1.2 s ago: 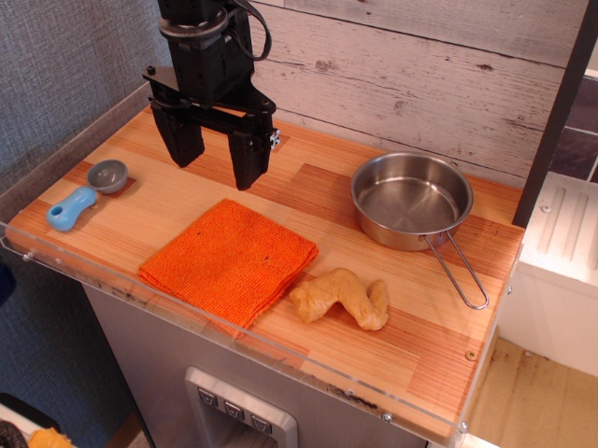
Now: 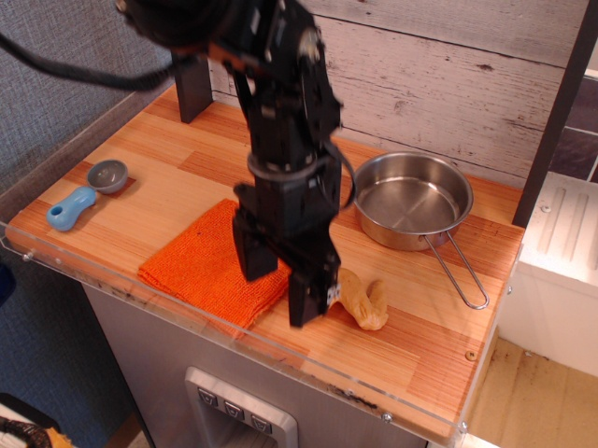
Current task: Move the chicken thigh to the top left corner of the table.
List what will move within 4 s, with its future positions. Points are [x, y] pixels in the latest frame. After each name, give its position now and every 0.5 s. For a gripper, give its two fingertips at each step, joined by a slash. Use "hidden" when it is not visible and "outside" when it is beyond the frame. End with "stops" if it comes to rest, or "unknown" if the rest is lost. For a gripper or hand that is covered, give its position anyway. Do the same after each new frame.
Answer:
tan toy chicken piece: [341, 298] [350, 299] [360, 301] [356, 269] [270, 120] [241, 134] [224, 145] [223, 152] [223, 152]
black robot gripper: [257, 277]/[302, 324] [283, 295]/[326, 347] [301, 308]/[339, 356] [296, 283]/[327, 314] [218, 147]/[254, 164] [196, 156]/[230, 170] [177, 154]/[216, 168] [164, 142]/[217, 159] [159, 144]/[215, 162]

